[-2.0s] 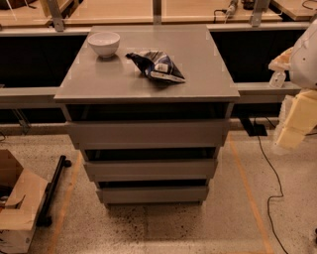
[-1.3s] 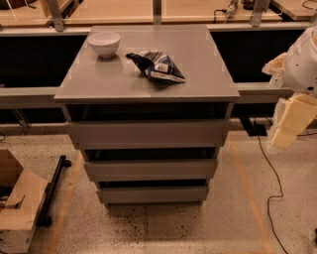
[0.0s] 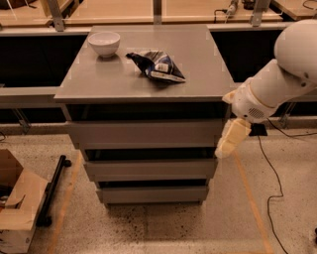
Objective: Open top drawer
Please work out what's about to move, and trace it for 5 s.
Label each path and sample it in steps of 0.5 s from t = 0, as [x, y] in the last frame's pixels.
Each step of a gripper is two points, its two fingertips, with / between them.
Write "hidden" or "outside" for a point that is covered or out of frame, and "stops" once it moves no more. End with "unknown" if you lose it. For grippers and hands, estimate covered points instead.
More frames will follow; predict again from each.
gray top drawer: [149, 127] [149, 127] [149, 127] [149, 127] [149, 127] [149, 127] [149, 127] [149, 129] [148, 131] [148, 134] [148, 136]
robot gripper: [219, 155]/[223, 98] [213, 156]/[217, 100] [207, 156]/[210, 102] [200, 156]/[203, 104] [193, 153]/[197, 106] [190, 153]/[195, 109] [187, 154]/[193, 111] [187, 152]/[193, 116] [187, 156]/[193, 119] [188, 160]/[193, 122] [188, 164]/[193, 126]

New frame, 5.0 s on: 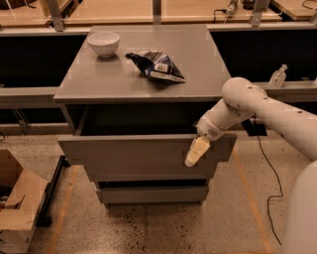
robot gripper: [188, 164]/[193, 126] [188, 164]/[193, 126] [188, 164]/[193, 126] [188, 164]/[193, 126] [188, 164]/[193, 126] [187, 154]/[189, 130] [188, 143]/[186, 136] [191, 153]/[189, 138] [194, 162]/[193, 131] [195, 166]/[195, 128] [195, 173]/[196, 138]

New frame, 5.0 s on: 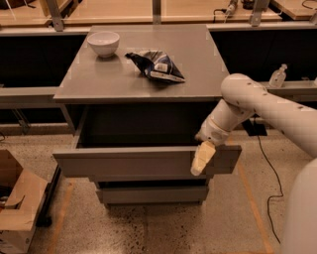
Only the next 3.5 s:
gray top drawer: [148, 142] [148, 146] [148, 146] [148, 146] [148, 146] [147, 152] stops
robot gripper: [195, 173]/[196, 138] [197, 185]/[200, 151] [197, 184]/[200, 151] [195, 185]/[198, 152] [192, 190]/[196, 157] [201, 205]/[207, 168] [204, 209]/[211, 172] [204, 209]/[210, 171]

